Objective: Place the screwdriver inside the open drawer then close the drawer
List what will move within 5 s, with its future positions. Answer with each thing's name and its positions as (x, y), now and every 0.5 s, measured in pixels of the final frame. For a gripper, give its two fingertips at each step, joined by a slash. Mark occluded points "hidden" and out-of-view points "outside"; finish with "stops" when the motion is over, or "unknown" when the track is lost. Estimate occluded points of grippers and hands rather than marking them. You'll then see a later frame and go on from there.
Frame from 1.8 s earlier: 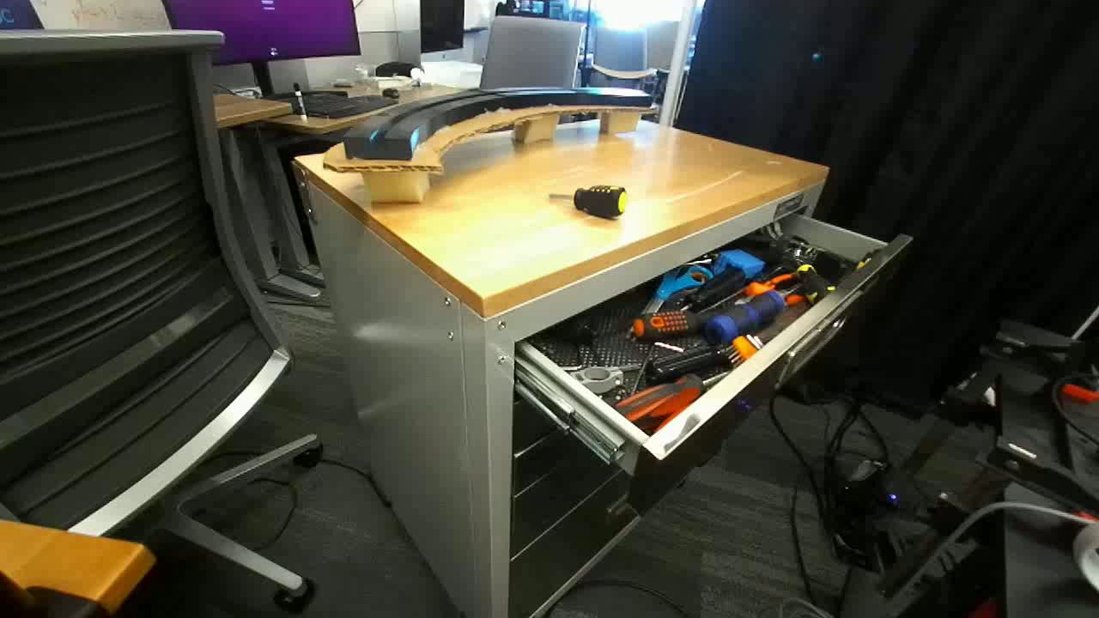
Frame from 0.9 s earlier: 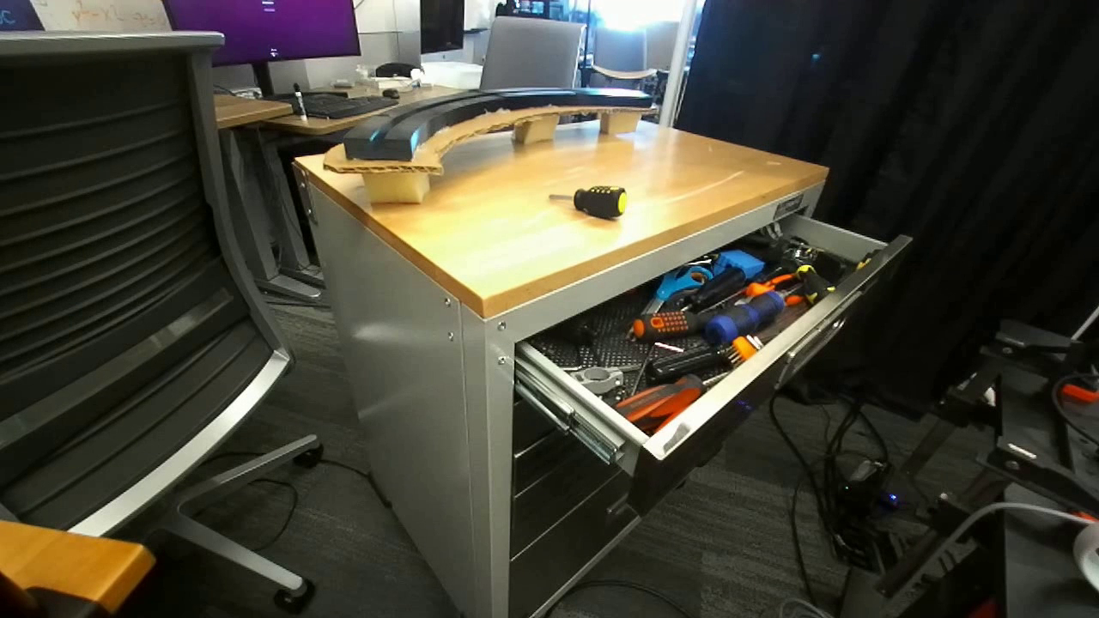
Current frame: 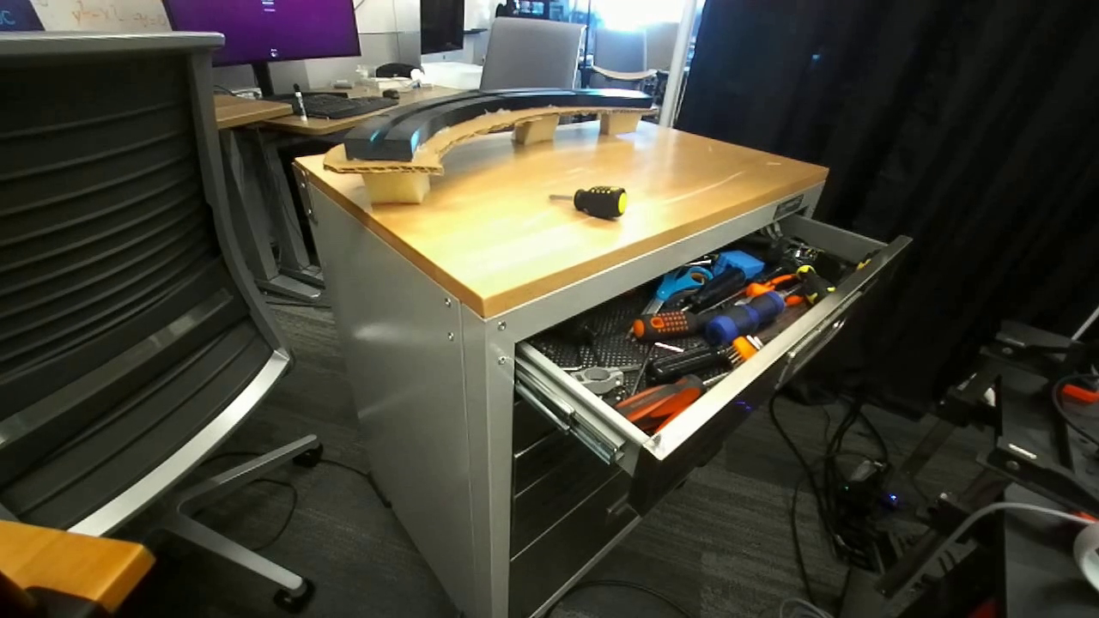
black and yellow stubby screwdriver: (596, 201) (596, 201) (596, 201) (596, 201) (601, 204) (681, 214) (708, 287) (718, 358) stops
gripper: outside (672, 74)/(638, 90) (644, 147)/(607, 175) (622, 194)/(592, 214) (610, 206)/(595, 216) (692, 220)/(691, 233) (713, 222)/(716, 245) (754, 218)/(757, 255) (853, 235)/(843, 282) (830, 278)/(828, 314) (802, 340)/(802, 346)

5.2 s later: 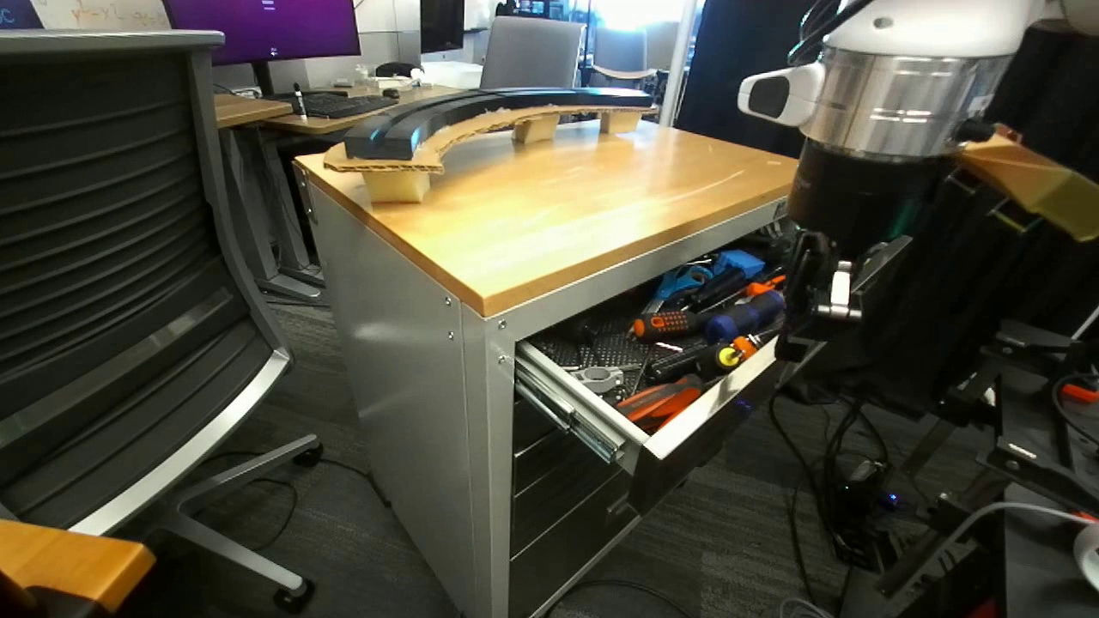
black and yellow stubby screwdriver: (716, 360) (716, 360) (711, 360) (704, 359) (697, 358) (694, 357) (694, 357) (694, 357) (662, 338) hidden hidden
metal tool drawer with black front: (708, 336) (708, 336) (708, 336) (708, 336) (708, 336) (708, 336) (708, 336) (708, 336) (679, 323) (658, 313) (641, 304)
gripper: (785, 354)/(785, 357) (745, 376)/(746, 380) (705, 371)/(706, 375) (676, 342)/(676, 347) (705, 334)/(706, 339) (791, 270)/(790, 275) (830, 324)/(828, 328) (827, 365)/(825, 369) (769, 354)/(767, 358) (706, 325)/(705, 329) (652, 305)/(651, 309)

